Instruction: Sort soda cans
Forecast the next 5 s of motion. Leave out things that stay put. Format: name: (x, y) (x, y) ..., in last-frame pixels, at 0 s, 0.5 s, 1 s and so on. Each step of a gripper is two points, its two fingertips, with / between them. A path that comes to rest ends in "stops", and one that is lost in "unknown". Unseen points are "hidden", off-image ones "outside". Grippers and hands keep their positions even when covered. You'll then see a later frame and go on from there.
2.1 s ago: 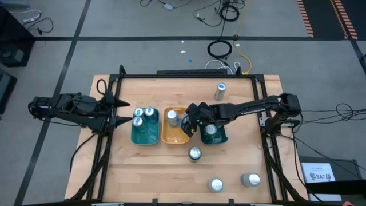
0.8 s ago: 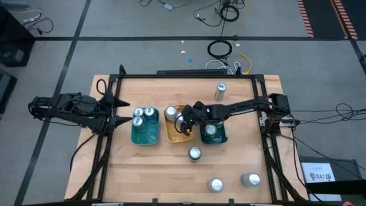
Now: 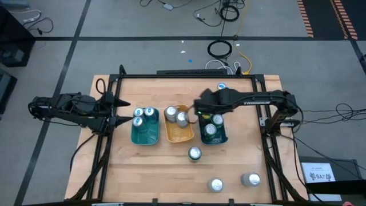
slim silver and blue can: (220, 92) (220, 92) (220, 92) (220, 92) (219, 94) (219, 96) (219, 95) (221, 95) (206, 82) (166, 112) (154, 120)
robot's left gripper: (132, 104)/(134, 118) (132, 103)/(134, 117) (131, 98)/(136, 111) (135, 100)/(141, 112) stops
robot's right gripper: (206, 109)/(216, 100) (230, 109)/(243, 108) (227, 95)/(238, 93) (219, 87)/(229, 84) (215, 87)/(224, 83) (215, 89)/(224, 85) (215, 93)/(225, 88) (219, 94)/(225, 91) (206, 82)/(211, 77) (167, 112)/(170, 104) (150, 128)/(152, 119)

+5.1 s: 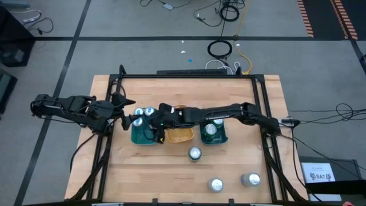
robot's left gripper: (136, 102)/(142, 115) (137, 103)/(142, 116) (137, 104)/(142, 117) (137, 104)/(142, 117) (139, 105)/(145, 117) (145, 115)/(152, 127) (148, 119)/(155, 131) (148, 119)/(155, 131) (149, 118)/(155, 132) (149, 122)/(154, 136) (149, 128)/(150, 145)
robot's right gripper: (150, 128)/(152, 119) (151, 124)/(153, 116) (150, 124)/(154, 114) (167, 119)/(172, 109) (203, 126)/(211, 116) (237, 145)/(246, 139) (237, 141)/(245, 133) (235, 142)/(248, 134) (216, 151)/(228, 146) (202, 160)/(216, 151) (189, 163)/(202, 153)

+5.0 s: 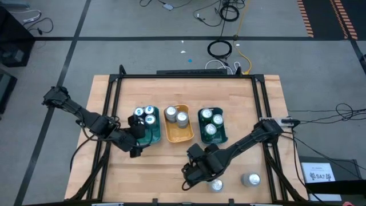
green soda can: (194, 154) hidden hidden (200, 149) (213, 143) (222, 135) (221, 133) (219, 134) stops
robot's right gripper: (189, 163)/(202, 153) (188, 158)/(201, 150) (188, 157)/(200, 150) (197, 155)/(208, 149) (210, 147)/(221, 141) (228, 134)/(238, 130) (217, 136)/(226, 131) (217, 137)/(229, 130) (220, 156)/(233, 152) (222, 194)/(237, 190) (217, 201)/(230, 192)

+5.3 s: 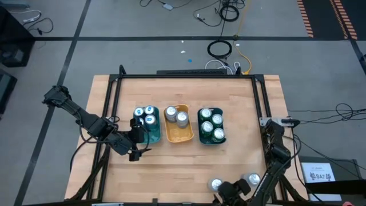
silver soda can: (216, 185) (212, 183) (206, 176) (198, 161) (180, 140) (173, 130) hidden hidden hidden hidden (176, 128)
robot's right gripper: (215, 193)/(227, 183) (209, 187)/(218, 178) (203, 178)/(211, 170) (195, 164)/(203, 156) (173, 149)/(181, 139) (169, 132)/(177, 123) (172, 131)/(179, 123) (173, 131)/(180, 123) (171, 132)/(180, 122) (174, 131)/(186, 120) (207, 166)/(221, 157)

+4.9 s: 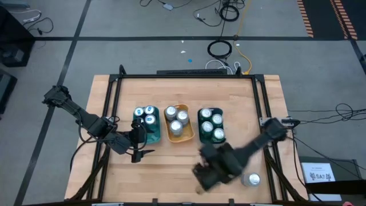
silver soda can: (250, 180) (250, 180) (250, 180) (250, 180) (249, 180) (231, 164) (202, 136) hidden hidden (185, 132) (185, 132)
robot's left gripper: (155, 133)/(155, 150) (155, 129)/(156, 146) (155, 127)/(157, 144) (155, 127)/(158, 144) (155, 127)/(158, 144) (155, 127)/(158, 144) (155, 127)/(158, 144) (155, 127)/(157, 144) (155, 127)/(157, 144) (155, 127)/(157, 144) (156, 121)/(159, 138)
robot's right gripper: (198, 161)/(211, 151) (240, 179)/(256, 174) (252, 188)/(267, 180) (247, 183)/(259, 175) (247, 182)/(256, 176) (223, 173)/(232, 164) (193, 137)/(201, 127) (181, 135)/(189, 127) (180, 137)/(189, 128) (188, 129)/(197, 118) (220, 138)/(225, 123)

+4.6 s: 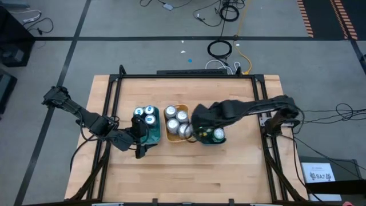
robot's left gripper: (155, 127)/(157, 144) (158, 120)/(161, 136) (146, 103)/(149, 117) (141, 105)/(144, 118) (142, 107)/(144, 121) stops
robot's right gripper: (194, 129)/(204, 118) (225, 138)/(229, 124) (231, 131)/(238, 118) (225, 133)/(231, 121) (223, 129)/(226, 115) (232, 131)/(229, 117) (231, 135)/(228, 121) stops

